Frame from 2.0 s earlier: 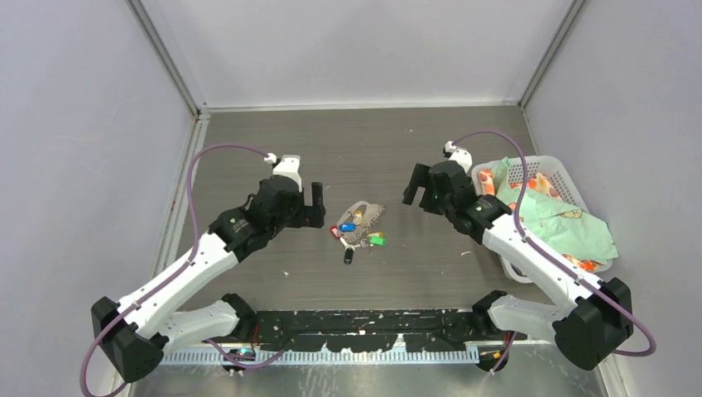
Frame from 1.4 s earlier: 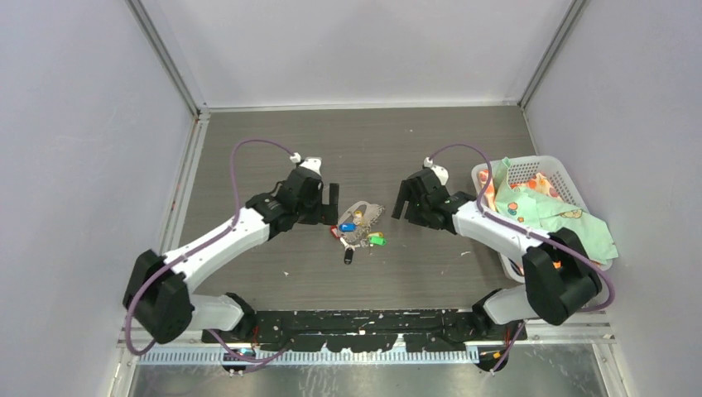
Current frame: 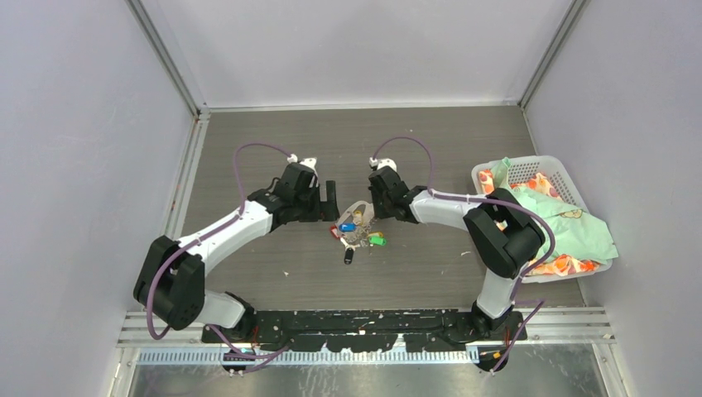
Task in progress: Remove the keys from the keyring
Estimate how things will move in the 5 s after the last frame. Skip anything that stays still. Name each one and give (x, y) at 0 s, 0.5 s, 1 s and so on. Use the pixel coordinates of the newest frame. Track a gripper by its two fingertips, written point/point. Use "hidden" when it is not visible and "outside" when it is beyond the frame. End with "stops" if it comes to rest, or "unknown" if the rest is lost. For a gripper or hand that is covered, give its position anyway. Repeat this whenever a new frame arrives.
metal keyring plate with coloured keys: (360, 226) (356, 222) (354, 213) (352, 210) (361, 219) (360, 223) (361, 224) (362, 220) (355, 219) (322, 233) (322, 223)
robot's left gripper: (309, 215)/(337, 214) (310, 212)/(338, 210) (318, 183)/(335, 184) (328, 169)/(342, 176) (340, 155)/(340, 168) (362, 181)/(352, 198) (363, 196)/(356, 207) (358, 202)/(357, 203) (345, 191)/(345, 192) (324, 224)/(325, 225) (325, 211)/(326, 212)
robot's right gripper: (377, 210)/(379, 210) (374, 201)/(374, 201) (362, 188)/(362, 188) (354, 187)/(354, 187) (356, 189)/(356, 189) (358, 198)/(358, 198) (365, 195)/(365, 195) (376, 186)/(376, 186) (378, 194)/(395, 185) (374, 211)/(395, 204) (372, 220)/(385, 208)

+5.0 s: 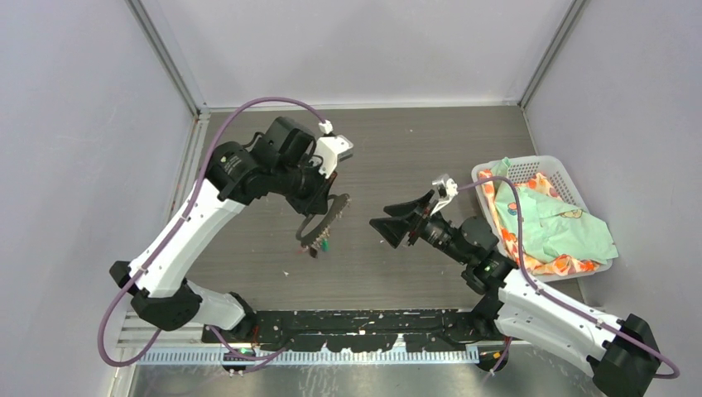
metal keyring plate with coloured keys: (322, 223) (343, 222) (350, 218) (350, 218) (349, 217) (350, 218) (350, 217) (349, 217) (345, 218) (347, 226) (352, 230)
robot's left gripper: (326, 210)/(327, 211) (347, 205)/(347, 206) (356, 202)/(356, 202) (356, 202)/(356, 203) (356, 202)/(356, 203) (356, 203)/(356, 203) (356, 203)/(356, 203) (356, 203)/(356, 203) (352, 205)/(352, 206) (342, 210)/(343, 210) (345, 223)/(345, 223)
robot's right gripper: (371, 220)/(384, 208) (360, 224)/(370, 207) (363, 226)/(371, 211) (361, 226)/(369, 211) (357, 229)/(363, 218) (356, 227)/(360, 219) (353, 228)/(358, 219) (348, 227)/(352, 218) (351, 220)/(351, 220) (364, 228)/(364, 228) (377, 233)/(377, 233)

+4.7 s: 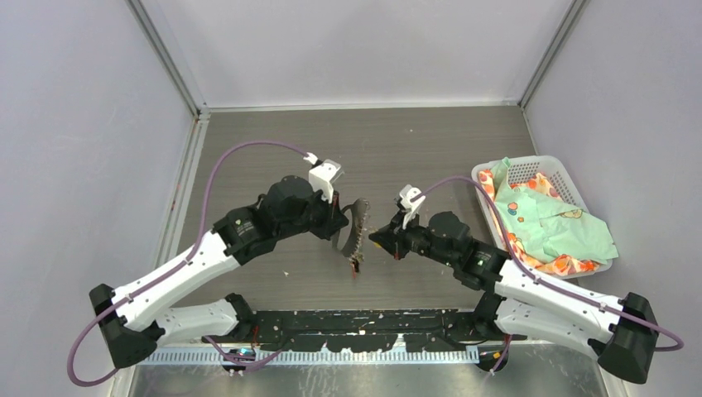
metal keyring plate with coloured keys: (352, 232) (352, 228) (353, 222) (359, 197) (360, 180) (361, 176) (359, 173) (357, 170) (354, 165) stops
robot's left gripper: (345, 219)/(346, 219) (349, 228)/(349, 228) (340, 216)/(341, 217) (341, 191)/(341, 192) (344, 177)/(345, 178) (342, 176)/(343, 177) (341, 173)/(342, 174) (341, 173)/(341, 174) (341, 163)/(342, 164) stops
robot's right gripper: (372, 233)/(372, 233) (381, 236)/(381, 236) (375, 224)/(375, 224) (374, 210)/(374, 210) (374, 190)/(374, 190) (378, 176)/(378, 176) (376, 170)/(376, 170) (380, 172)/(380, 172) (367, 173)/(367, 173) (369, 164)/(369, 164) (373, 153)/(373, 153)

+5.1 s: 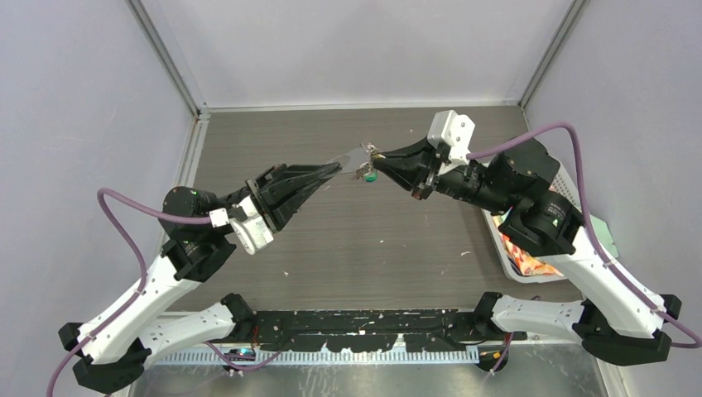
metal keyring plate with coloured keys: (354, 163) (353, 173) (356, 182) (358, 187) (359, 190) (357, 187) (360, 187) (365, 190) (368, 189) (369, 187) (369, 183)
robot's left gripper: (340, 165)/(340, 166) (338, 175)/(338, 176) (337, 183)/(338, 184) (338, 188)/(338, 189) (341, 189)/(342, 190) (342, 186)/(342, 188) (346, 188)/(346, 189) (351, 187)/(351, 189) (353, 183)/(353, 185) (352, 179)/(352, 181) (352, 175)/(352, 176)
robot's right gripper: (370, 157)/(370, 157) (376, 171)/(376, 171) (373, 175)/(373, 175) (372, 180)/(372, 180) (373, 180)/(373, 180) (374, 179)/(374, 179) (376, 176)/(376, 176) (376, 176)/(376, 176) (379, 173)/(379, 173) (386, 167)/(386, 167) (382, 166)/(382, 166)

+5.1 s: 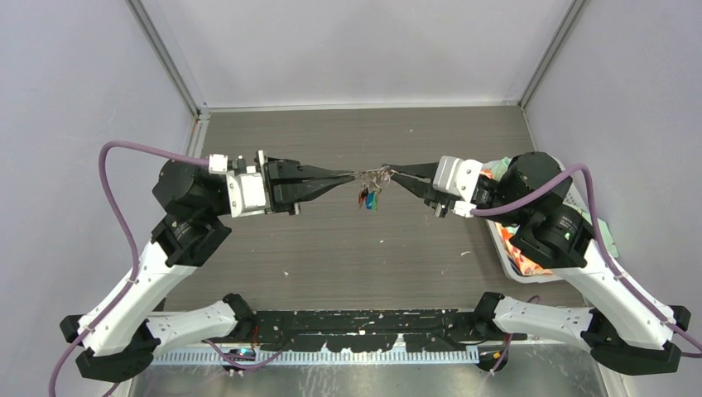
metal keyring plate with coloured keys: (369, 182) (370, 178) (373, 177) (373, 176) (372, 174) (371, 168) (371, 164) (372, 162) (371, 159) (378, 160) (385, 158)
robot's left gripper: (354, 174)/(354, 175) (352, 168)/(353, 170) (356, 167)/(357, 168) (357, 166)/(357, 167) (356, 164)/(356, 165) (354, 159)/(355, 160) (355, 156)/(355, 158) (359, 154)/(359, 155) (357, 151)/(357, 153) (364, 153)/(365, 155) (375, 155)/(375, 156)
robot's right gripper: (381, 166)/(381, 166) (380, 163)/(380, 163) (381, 161)/(381, 161) (380, 159)/(380, 159) (386, 158)/(386, 158) (394, 160)/(394, 160) (390, 167)/(390, 167) (382, 166)/(382, 166) (389, 162)/(389, 162) (386, 159)/(386, 159) (394, 156)/(394, 156)

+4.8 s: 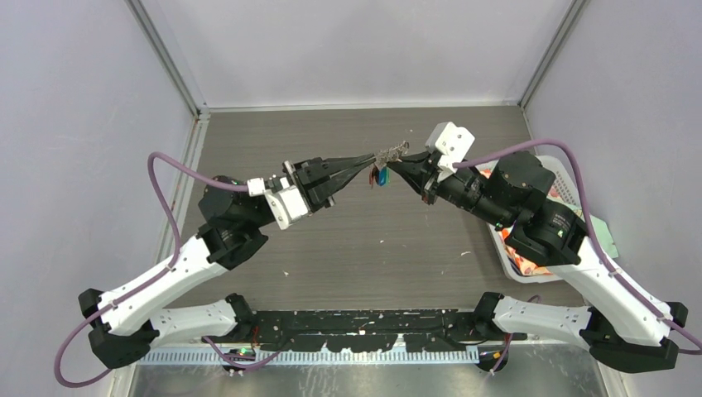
metal keyring plate with coloured keys: (385, 159) (385, 156) (390, 155) (393, 155) (389, 156) (366, 174) (328, 179) (326, 179) (330, 183) (335, 183) (337, 182)
robot's left gripper: (374, 156)/(375, 157) (375, 154)/(375, 156) (380, 152)/(380, 153) (389, 158)/(389, 159) (380, 153)/(381, 154) (357, 170)/(358, 171) (338, 182)/(338, 183) (339, 188)/(339, 189) (339, 194)/(339, 195) stops
robot's right gripper: (390, 159)/(390, 159) (402, 154)/(402, 154) (397, 161)/(397, 161) (394, 161)/(394, 160) (394, 170)/(402, 160) (402, 190)/(418, 166) (390, 196)/(401, 174) (376, 149)/(379, 135) (380, 154)/(372, 139) (369, 183)/(360, 169) (362, 205)/(354, 189)

